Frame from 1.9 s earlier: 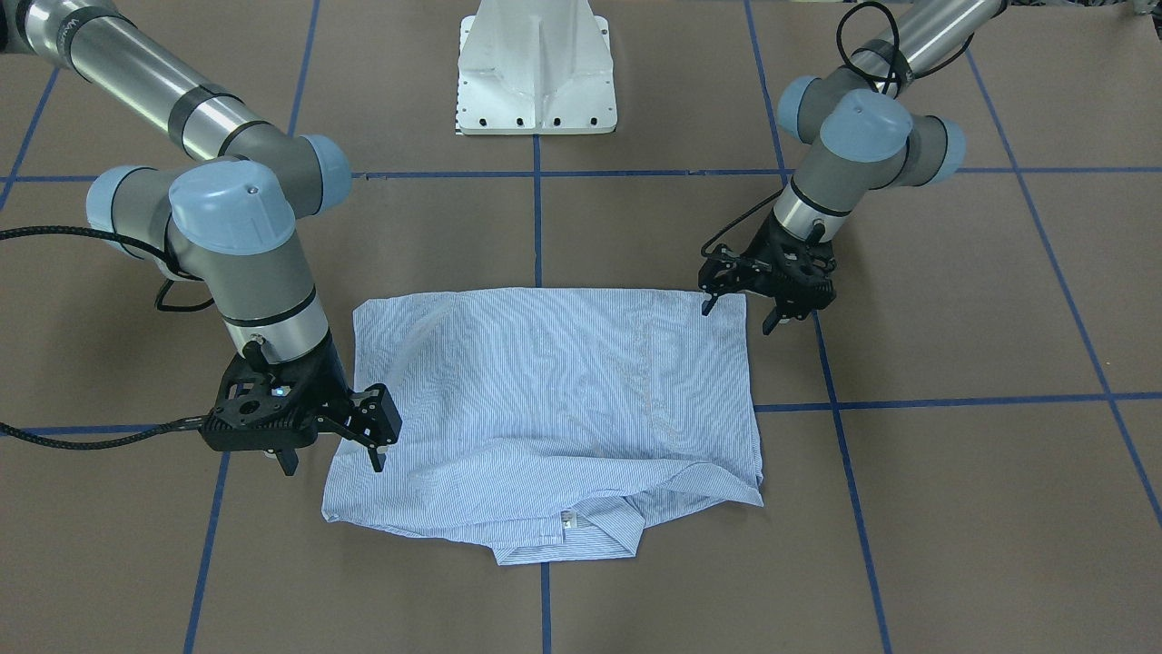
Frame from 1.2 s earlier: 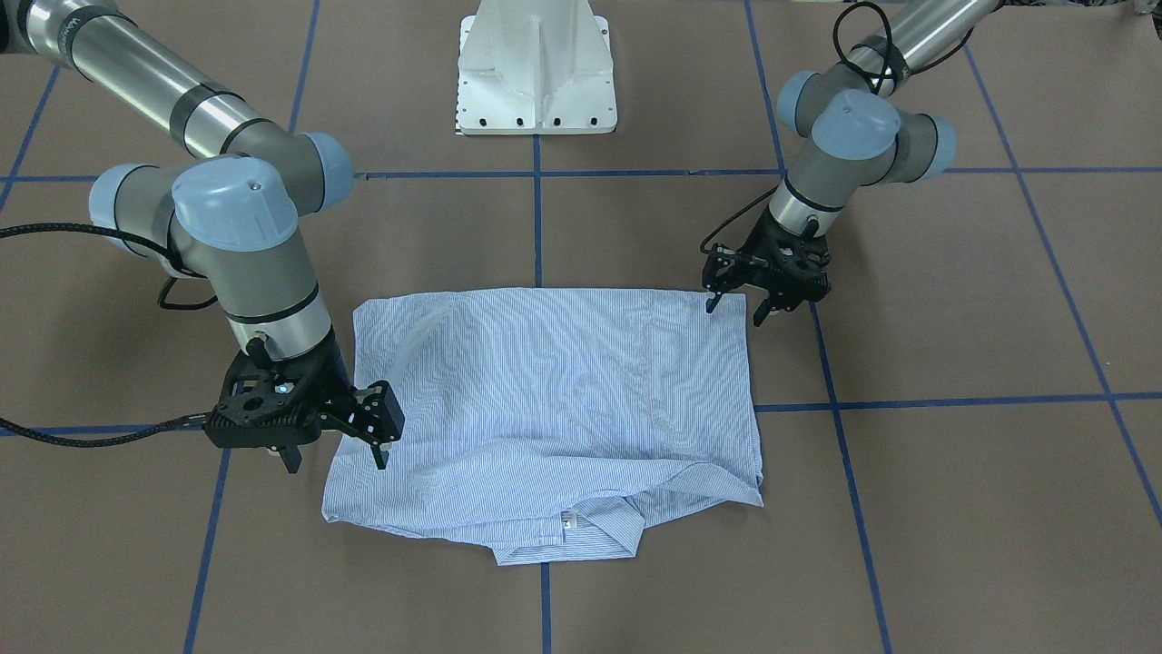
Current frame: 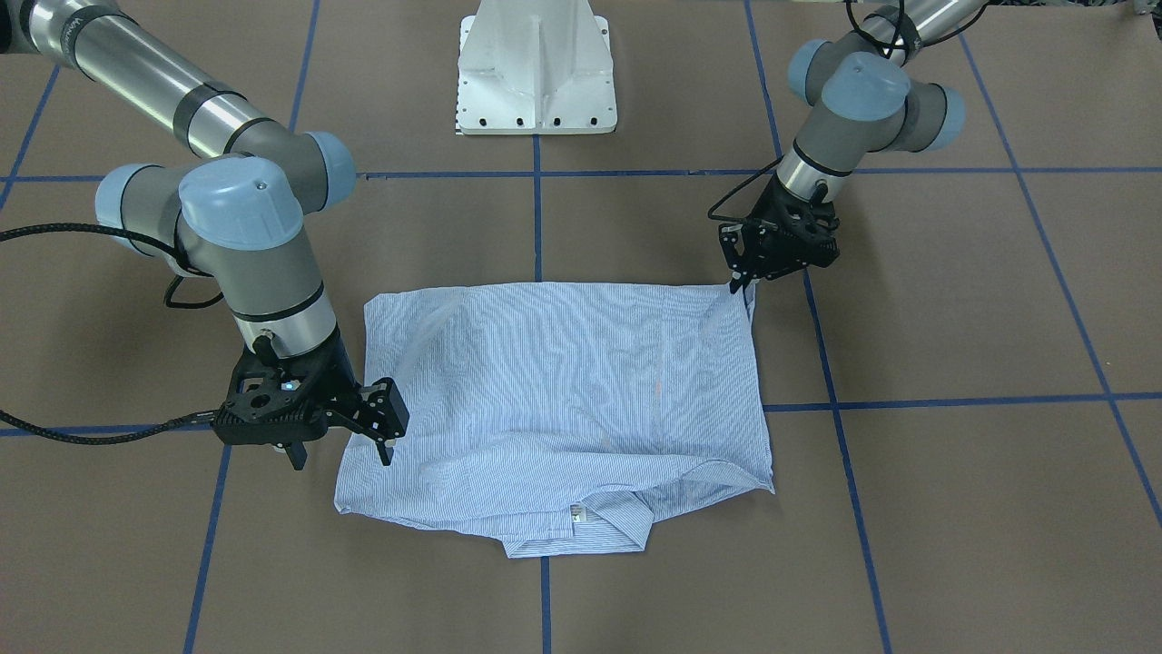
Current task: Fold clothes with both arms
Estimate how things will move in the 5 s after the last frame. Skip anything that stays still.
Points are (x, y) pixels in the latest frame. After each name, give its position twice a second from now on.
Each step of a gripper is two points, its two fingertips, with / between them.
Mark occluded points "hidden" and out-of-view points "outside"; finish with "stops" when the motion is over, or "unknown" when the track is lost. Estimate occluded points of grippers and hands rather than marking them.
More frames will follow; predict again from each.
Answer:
light blue striped shirt: (561, 407) (606, 425) (634, 442) (632, 459) (629, 476) stops
robot's left gripper: (735, 294)/(735, 293) (811, 356)/(810, 356) (830, 492)/(829, 492) (803, 579)/(801, 579) (851, 543)/(796, 532) (863, 524)/(787, 507) stops
robot's right gripper: (388, 461)/(308, 466) (404, 451)/(325, 458) (414, 437)/(336, 445) (427, 421)/(351, 430) (472, 393)/(403, 394) (463, 375)/(403, 366) (476, 356)/(420, 346) (482, 351)/(433, 342) (479, 354)/(453, 350) (478, 362)/(459, 359) (465, 369)/(464, 369)

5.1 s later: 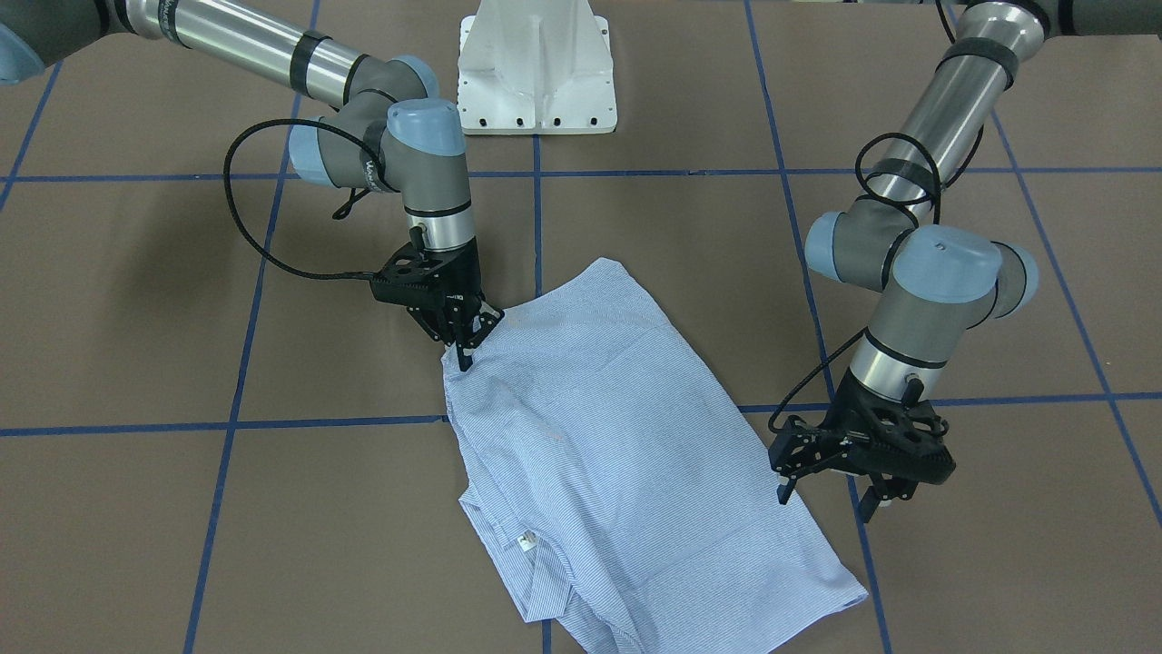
light blue striped shirt: (628, 480) (630, 473) (632, 467) (632, 467) (632, 467) (632, 467) (629, 466) (603, 428) (574, 354) (556, 285) (558, 313)
robot's left gripper: (857, 517)/(783, 500) (821, 423)/(755, 402) (736, 288)/(683, 266) (691, 259)/(644, 249) (661, 273)/(615, 265) (645, 275)/(607, 270) (622, 273)/(618, 272) (608, 244)/(607, 244) (611, 169)/(611, 169) (616, 106)/(615, 106) (624, 179)/(623, 179)
robot's right gripper: (465, 369)/(464, 369) (478, 353)/(477, 352) (487, 334)/(486, 334) (489, 330)/(488, 330) (487, 330)/(486, 330) (485, 331)/(484, 331) (484, 331)/(483, 331) (473, 302)/(472, 302) (463, 178)/(462, 178) (451, 136)/(450, 136) (469, 210)/(468, 210)

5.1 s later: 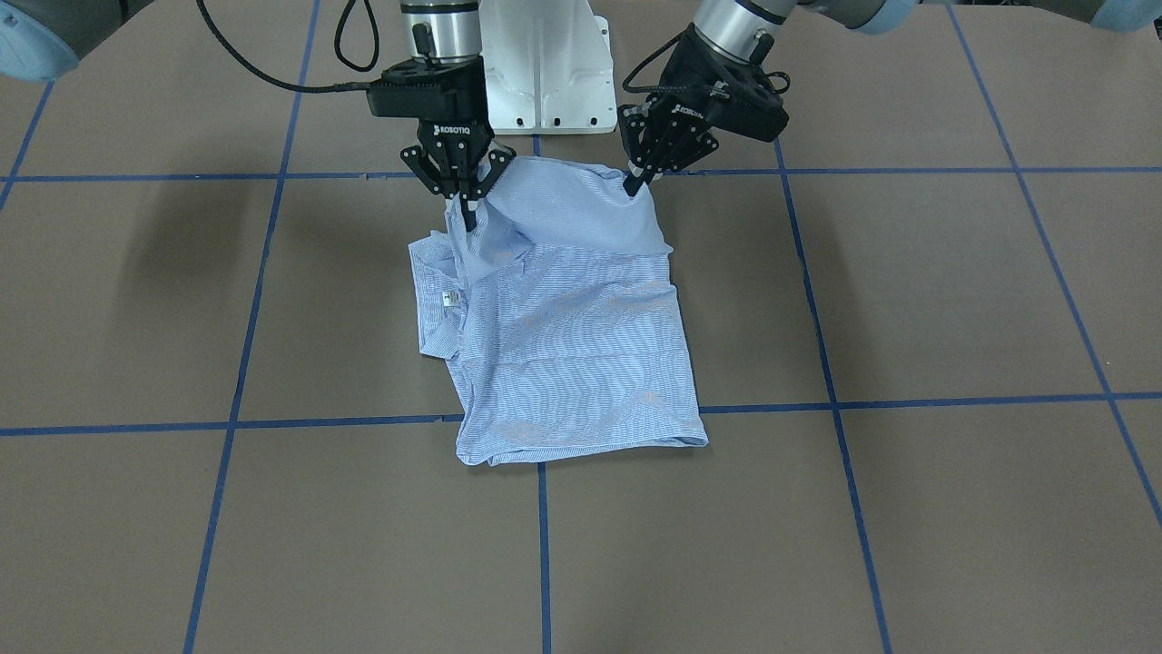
light blue striped shirt: (559, 320) (565, 344) (571, 368) (574, 381) stops
robot's left gripper: (631, 196)/(630, 196) (661, 309)/(660, 309) (675, 402)/(674, 402) (679, 437)/(678, 437) (703, 423)/(659, 419) (782, 412)/(713, 392) (796, 412)/(727, 391) (801, 404)/(732, 382) (803, 394)/(735, 372) (834, 291)/(761, 267) (1017, 219)/(924, 197)
robot's right gripper: (469, 231)/(468, 231) (488, 323)/(487, 322) (499, 392)/(498, 391) (520, 421)/(517, 421) (565, 425)/(517, 418) (583, 391)/(513, 390) (561, 404)/(501, 410) (530, 481)/(466, 489) (526, 497)/(453, 503) (420, 437)/(333, 444) (111, 349)/outside

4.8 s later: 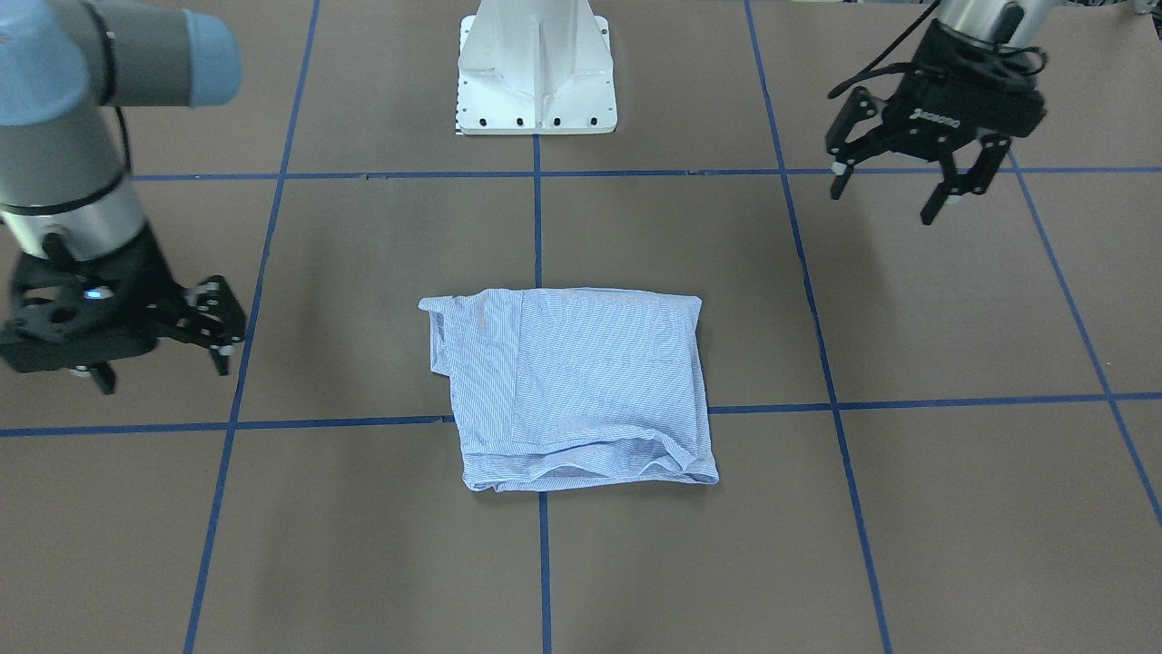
robot's left gripper: (919, 225)/(836, 201) outside/(1103, 208) outside outside outside outside outside outside outside outside outside
robot's right gripper: (229, 373)/(125, 390) outside outside outside outside outside outside outside outside stops

